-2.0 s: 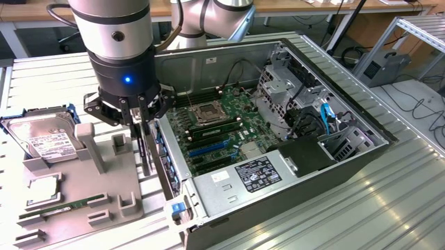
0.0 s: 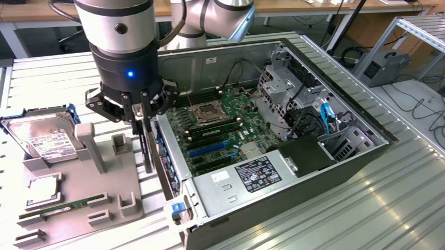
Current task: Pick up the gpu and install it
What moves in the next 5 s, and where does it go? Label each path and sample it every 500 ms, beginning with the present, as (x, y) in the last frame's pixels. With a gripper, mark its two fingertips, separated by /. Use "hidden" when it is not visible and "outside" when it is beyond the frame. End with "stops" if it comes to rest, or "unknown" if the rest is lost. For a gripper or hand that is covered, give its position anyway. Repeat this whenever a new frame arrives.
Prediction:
graphics card: (144, 140) (143, 137) (143, 133) (142, 129) (141, 124) (140, 120) (139, 114) (138, 108) (138, 108) (139, 108) (143, 107)
black two-finger gripper: (136, 134)/(150, 132) (136, 130)/(149, 128) (135, 126)/(149, 124) (134, 122)/(148, 119) (133, 118)/(148, 115) (132, 113)/(147, 110) (131, 107)/(147, 104) (129, 101)/(145, 99) (129, 101)/(145, 99) (131, 101)/(147, 98) (134, 100)/(149, 97)

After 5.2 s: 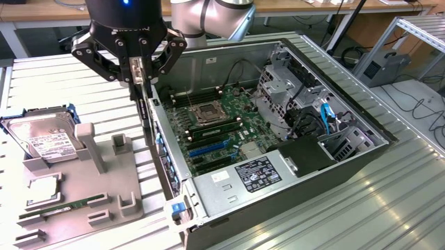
graphics card: (144, 107) (147, 107) (150, 106) (154, 105) (157, 104) (161, 104) (164, 104) (168, 103) (172, 103) (175, 102) (176, 102)
black two-finger gripper: (135, 100)/(150, 97) (137, 100)/(153, 97) (140, 99)/(156, 96) (144, 99)/(159, 96) (148, 98)/(163, 95) (151, 98)/(166, 95) (154, 97)/(169, 94) (158, 96)/(172, 93) (161, 96)/(176, 93) (164, 95)/(179, 92) (166, 95)/(180, 92)

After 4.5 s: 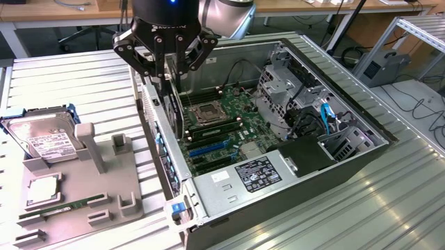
graphics card: (175, 102) (176, 102) (178, 102) (180, 102) (182, 102) (185, 101) (187, 101) (190, 101) (193, 100) (197, 100) (200, 99)
black two-finger gripper: (164, 95)/(179, 92) (166, 95)/(180, 92) (168, 94)/(182, 92) (170, 94)/(184, 91) (173, 94)/(186, 91) (175, 94)/(189, 91) (177, 93)/(191, 90) (180, 93)/(193, 90) (184, 92)/(197, 90) (187, 92)/(200, 89) (190, 91)/(203, 89)

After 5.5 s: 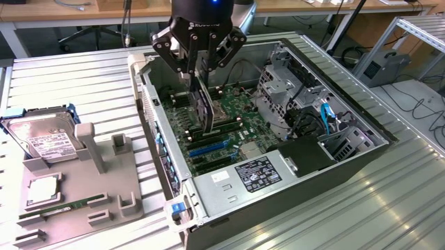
graphics card: (202, 99) (205, 98) (207, 98) (210, 98) (212, 97) (215, 97) (217, 97) (219, 97) (222, 96) (225, 96) (227, 96)
black two-finger gripper: (193, 91)/(206, 88) (195, 91)/(208, 88) (198, 90)/(211, 88) (200, 90)/(213, 87) (202, 90)/(215, 87) (205, 89)/(218, 86) (208, 89)/(220, 86) (210, 88)/(222, 86) (212, 88)/(225, 85) (215, 87)/(228, 85) (218, 87)/(230, 84)

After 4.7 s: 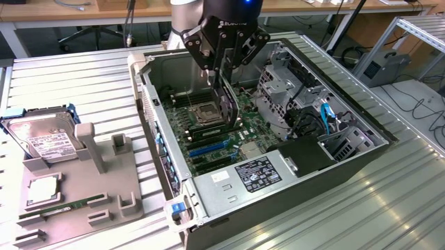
graphics card: (226, 96) (228, 95) (231, 95) (233, 95) (235, 94) (237, 94) (239, 94) (240, 94) (242, 93) (244, 93) (247, 92)
black two-finger gripper: (216, 87)/(229, 85) (219, 87)/(231, 84) (221, 87)/(234, 84) (223, 86)/(236, 84) (226, 86)/(238, 83) (228, 86)/(240, 83) (230, 85)/(242, 83) (232, 85)/(244, 83) (234, 85)/(245, 82) (236, 84)/(248, 82) (239, 84)/(251, 81)

